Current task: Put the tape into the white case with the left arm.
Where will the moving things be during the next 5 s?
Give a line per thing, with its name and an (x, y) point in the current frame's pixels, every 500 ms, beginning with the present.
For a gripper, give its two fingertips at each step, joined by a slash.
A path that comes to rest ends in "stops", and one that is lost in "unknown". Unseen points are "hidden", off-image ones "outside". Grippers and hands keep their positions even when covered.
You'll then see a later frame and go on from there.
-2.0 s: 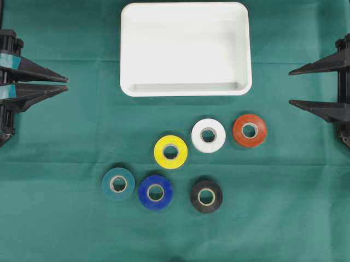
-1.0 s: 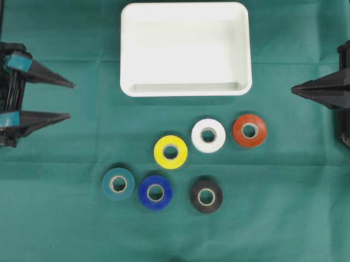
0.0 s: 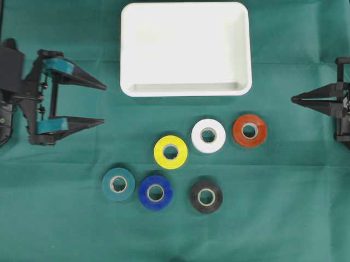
robot's left gripper: (103, 83)/(100, 126) (119, 91)/(117, 132) (124, 94)/(121, 134) (121, 105)/(117, 145) (119, 128)/(108, 167) (131, 133)/(120, 171) (169, 143)/(160, 181) (202, 156)/(193, 193) (216, 168)/(206, 205) (217, 169)/(208, 205) (218, 167)/(210, 201)

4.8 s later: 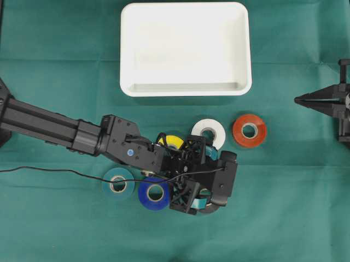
black tape roll: (206, 196) (205, 195) (204, 194) (197, 186) (185, 152) (166, 105) (153, 75) stops
robot's left gripper: (218, 168)/(210, 203) (216, 174)/(211, 194) (212, 179)/(210, 188) (208, 184)/(205, 194) (193, 139)/(192, 148) (170, 90)/(171, 99) (153, 57)/(155, 65) (148, 51)/(151, 59) (145, 42)/(154, 70) (132, 47)/(140, 78) (104, 62)/(110, 94)

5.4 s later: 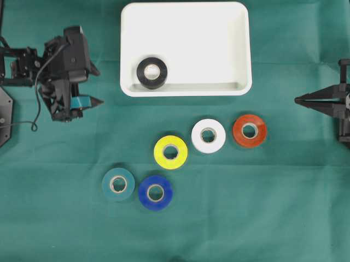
robot's left gripper: (99, 72)/(102, 104) (97, 99)/(94, 132) (92, 103)/(89, 136) (118, 104)/(115, 136) (160, 107)/(159, 138) (188, 108)/(188, 140) (206, 106)/(207, 137) (209, 109)/(210, 138) (210, 108)/(211, 136) (210, 119)/(210, 128) (208, 125)/(208, 134)

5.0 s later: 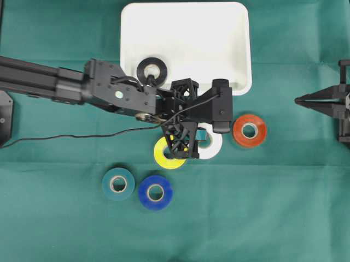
white tape roll: (204, 141) (200, 126) (195, 96) (191, 67) (187, 44) (186, 46) stops
robot's left gripper: (209, 124)/(209, 134) (204, 111)/(204, 121) (193, 69)/(194, 78) (189, 36)/(191, 45) (187, 27)/(189, 36) (183, 19)/(192, 46) (179, 24)/(187, 50) (155, 38)/(161, 67) (125, 49)/(130, 78) (104, 56)/(109, 86) (101, 82)/(101, 114)

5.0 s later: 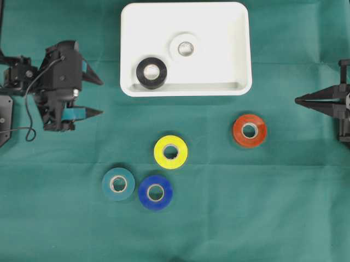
teal tape roll: (118, 184) (118, 184) (118, 184) (118, 184) (118, 184) (118, 184) (118, 184) (118, 184) (119, 184) (120, 184) (122, 176)
robot's left gripper: (101, 82)/(101, 114) (83, 103)/(78, 135) (74, 105)/(68, 137) (86, 118)/(78, 149) (105, 136)/(94, 166) (126, 155)/(114, 184) (127, 157)/(115, 185) (132, 159)/(121, 186) (131, 169)/(126, 180) (131, 173)/(128, 180) (126, 170)/(123, 178)

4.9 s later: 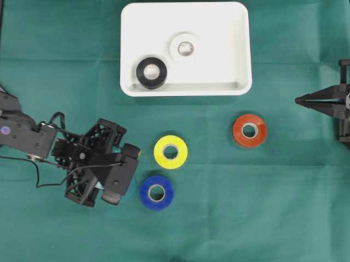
teal tape roll: (120, 185) (130, 139) (138, 98) (147, 58) (150, 43) stops
robot's left gripper: (127, 172)/(123, 180) (135, 125)/(133, 134) (136, 64)/(138, 72) (147, 35)/(148, 43) (147, 19)/(149, 26) (143, 10)/(153, 40) (133, 17)/(142, 47) (111, 43)/(116, 76) (89, 62)/(91, 96) (82, 69)/(84, 103) (84, 73)/(84, 108)

